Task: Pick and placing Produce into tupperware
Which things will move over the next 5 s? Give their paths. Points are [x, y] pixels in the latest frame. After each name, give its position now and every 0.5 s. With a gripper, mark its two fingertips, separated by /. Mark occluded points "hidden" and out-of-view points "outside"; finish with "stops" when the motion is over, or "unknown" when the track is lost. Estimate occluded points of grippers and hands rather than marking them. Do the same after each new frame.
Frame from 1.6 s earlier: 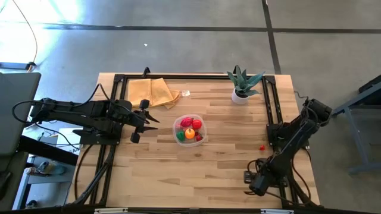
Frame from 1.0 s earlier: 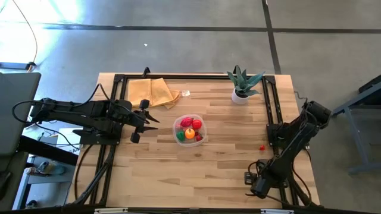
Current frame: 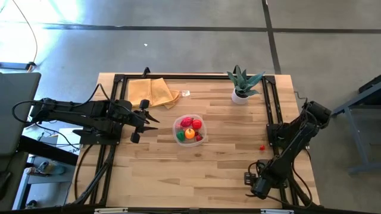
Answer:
purple toy grapes: hidden hidden hidden hidden hidden hidden hidden hidden [244, 155] [229, 138] [208, 122]
robot's right gripper: [256, 185]/[269, 186] [256, 186]/[270, 187] [254, 186]/[268, 187] [253, 187]/[267, 187] [254, 188]/[268, 188] [255, 188]/[268, 188] [255, 187]/[266, 187] [255, 187]/[265, 187] [246, 172]/[256, 171] [225, 146]/[233, 142] [199, 124]/[205, 117]

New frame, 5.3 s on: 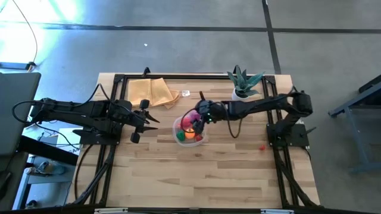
purple toy grapes: [196, 117] [189, 120] [186, 122] [185, 123] [184, 124] [183, 125] stops
robot's right gripper: [190, 122]/[195, 115] [185, 125]/[188, 117] [182, 127]/[185, 119] [180, 128]/[183, 120] [180, 130]/[182, 121] [180, 130]/[183, 122] [180, 131]/[183, 122] [180, 130]/[183, 121] [179, 131]/[183, 119] [203, 128]/[212, 116] [240, 137]/[254, 130]

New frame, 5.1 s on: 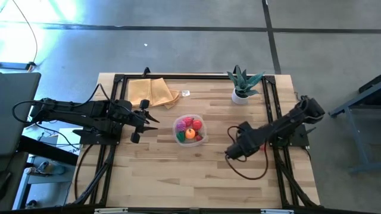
robot's right gripper: [246, 140]/[260, 133] [256, 150]/[267, 141] [258, 153]/[267, 142] [259, 154]/[266, 144] [259, 155]/[267, 146] [259, 154]/[268, 146] [257, 153]/[266, 147] [256, 153]/[265, 147] [256, 153]/[263, 148] stops

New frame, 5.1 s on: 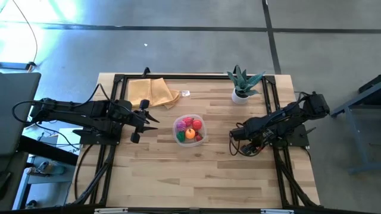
small red strawberry: [262, 147] hidden hidden hidden hidden hidden hidden hidden hidden hidden [201, 130]
robot's right gripper: [256, 152]/[260, 149] [254, 149]/[257, 147] [234, 136]/[237, 133] [207, 128]/[209, 124] [199, 129]/[201, 125] [199, 131]/[200, 127] [199, 133]/[200, 129] [198, 133]/[200, 128] [198, 133]/[200, 126] [205, 124]/[208, 118] [224, 119]/[228, 114]

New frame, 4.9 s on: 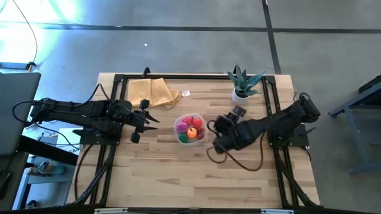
robot's left gripper: [160, 123]/[158, 128] [160, 123]/[158, 128] [160, 123]/[158, 128] [159, 123]/[158, 128] [159, 124]/[158, 129] [160, 119]/[159, 124] [161, 113]/[160, 119] [161, 106]/[161, 112] [139, 100]/[140, 106] [138, 106]/[138, 111] [135, 106]/[136, 112]
robot's right gripper: [221, 120]/[224, 115] [219, 126]/[222, 121] [220, 105]/[222, 100] [233, 115]/[233, 115] [239, 119]/[239, 118] [246, 114]/[246, 114] [246, 116]/[246, 116] [246, 115]/[246, 115] [246, 116]/[246, 116] [243, 119]/[243, 119] [247, 116]/[247, 116]

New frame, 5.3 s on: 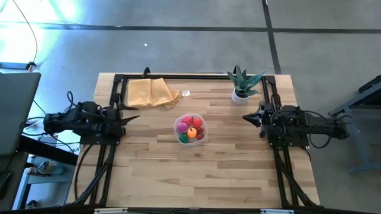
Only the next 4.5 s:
robot's left gripper: [140, 110]/[140, 115] [145, 114]/[146, 119] [148, 118]/[148, 123] stops

